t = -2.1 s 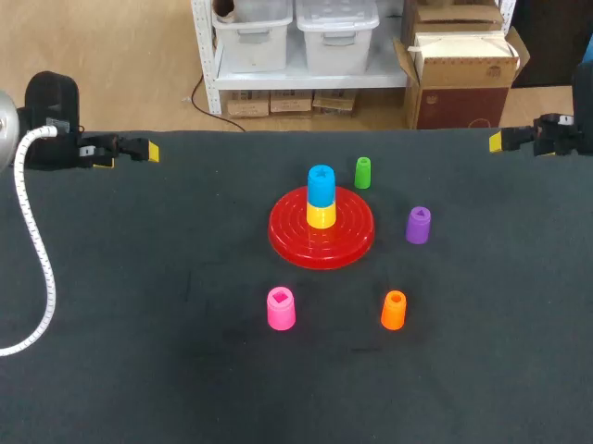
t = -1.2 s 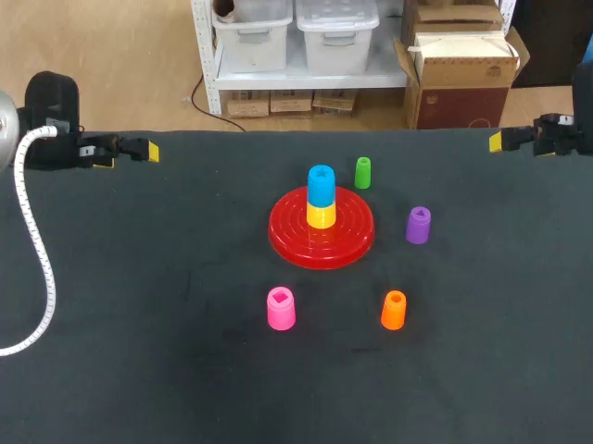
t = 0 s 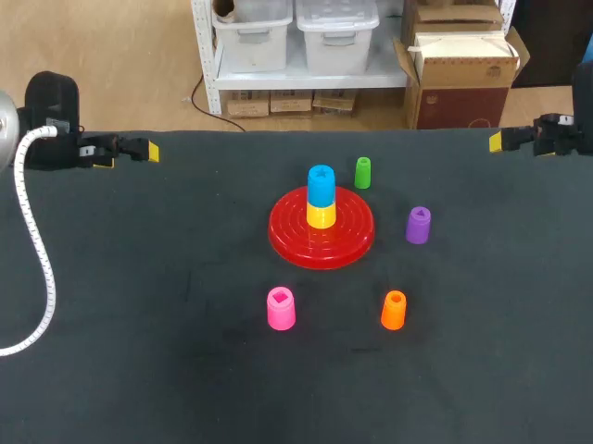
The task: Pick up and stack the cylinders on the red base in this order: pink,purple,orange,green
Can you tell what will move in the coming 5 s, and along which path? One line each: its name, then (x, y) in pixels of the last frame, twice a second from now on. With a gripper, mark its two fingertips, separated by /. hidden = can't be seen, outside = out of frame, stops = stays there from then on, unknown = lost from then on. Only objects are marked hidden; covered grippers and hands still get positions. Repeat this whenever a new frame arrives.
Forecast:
robot's left gripper: (112, 161)/(154, 155) (112, 161)/(154, 155) (122, 148)/(162, 157) (136, 163)/(160, 195) (161, 184)/(155, 234) (180, 187)/(164, 240) (195, 170)/(188, 217) (193, 173)/(185, 220) (184, 171)/(176, 217) stops

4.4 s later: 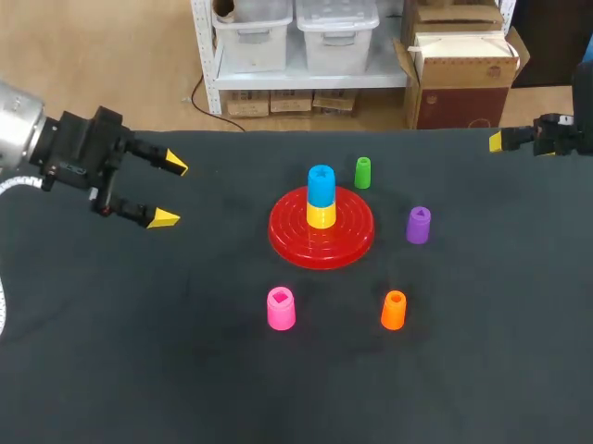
pink cylinder: (281, 308) (281, 308) (281, 308) (281, 308) (281, 308) (281, 308) (281, 308) (281, 308) (281, 308) (281, 308) (287, 291)
robot's right gripper: (493, 146)/(535, 150) (493, 146)/(535, 150) (436, 152)/(478, 144) (338, 192)/(374, 164) (345, 195)/(380, 167) (303, 286)/(325, 242) (279, 299)/(302, 255) (267, 310)/(296, 265) (272, 318)/(299, 272) (273, 310)/(289, 283) (276, 300)/(287, 283)

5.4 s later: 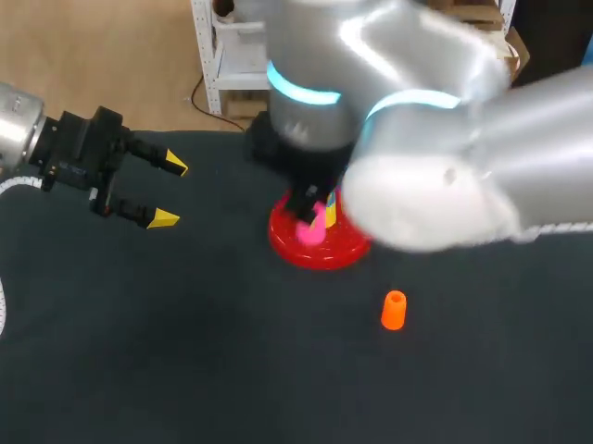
pink cylinder: (312, 223) (336, 162) (327, 156) (325, 157) stops
robot's right gripper: (309, 221)/(321, 203) (337, 149)/(347, 133) (323, 155)/(332, 142) (327, 153)/(335, 139) (313, 158)/(321, 145) (315, 141)/(345, 112) (362, 199)/(408, 178) (385, 215)/(435, 204) (406, 217)/(455, 208) (401, 215)/(446, 204) (399, 223)/(442, 213)

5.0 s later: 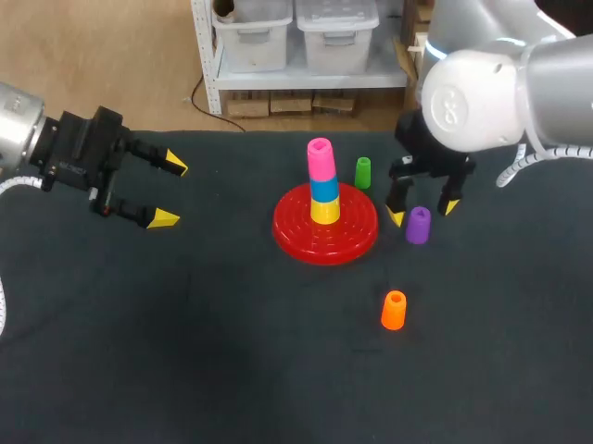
purple cylinder: (418, 226) (418, 226) (418, 226) (392, 171) (367, 116) (336, 95) (322, 115) (315, 130) (321, 135) stops
robot's right gripper: (399, 223)/(442, 213) (406, 219)/(435, 212) (406, 220)/(435, 214) (414, 211)/(430, 206) (379, 104)/(392, 93) (335, 84)/(340, 72) (319, 107)/(326, 95) (314, 126)/(320, 115) (320, 125)/(326, 113) (325, 135)/(332, 123) (314, 131)/(326, 116)

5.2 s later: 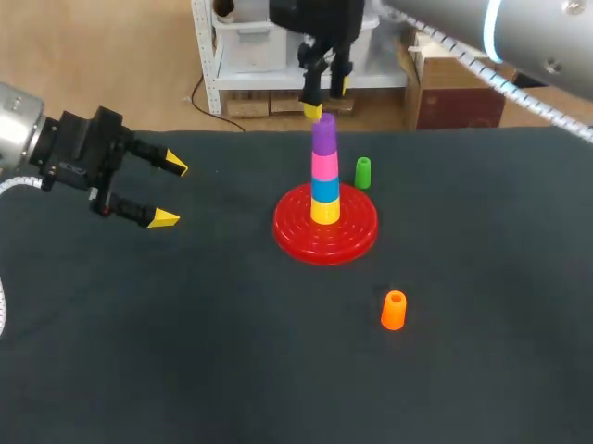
orange cylinder: (394, 310) (394, 310) (394, 310) (394, 310) (394, 310) (394, 310) (394, 310) (394, 310) (394, 310) (394, 310) (404, 268)
robot's right gripper: (316, 117)/(336, 94) (339, 151)/(377, 120) (342, 246)/(397, 221) (347, 284)/(403, 265) (358, 300)/(414, 282) (366, 302)/(416, 288) (373, 314)/(419, 302) (381, 309)/(421, 297) (379, 308)/(411, 298) (380, 308)/(405, 301) (399, 265)/(415, 259)

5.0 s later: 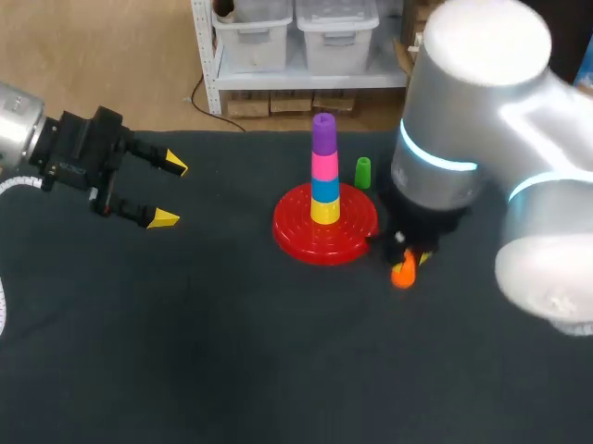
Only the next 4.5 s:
orange cylinder: (404, 268) (426, 121) (348, 82) (323, 85) (326, 97) (325, 105) (322, 109) (321, 117) (323, 110) (323, 110)
robot's right gripper: (399, 265)/(415, 259) (426, 114)/(438, 103) (341, 74)/(347, 63) (324, 74)/(328, 65) (324, 84)/(328, 75) (326, 92)/(330, 83) (321, 97)/(325, 89) (320, 106)/(325, 98) (331, 77)/(353, 57) (365, 127)/(401, 106)

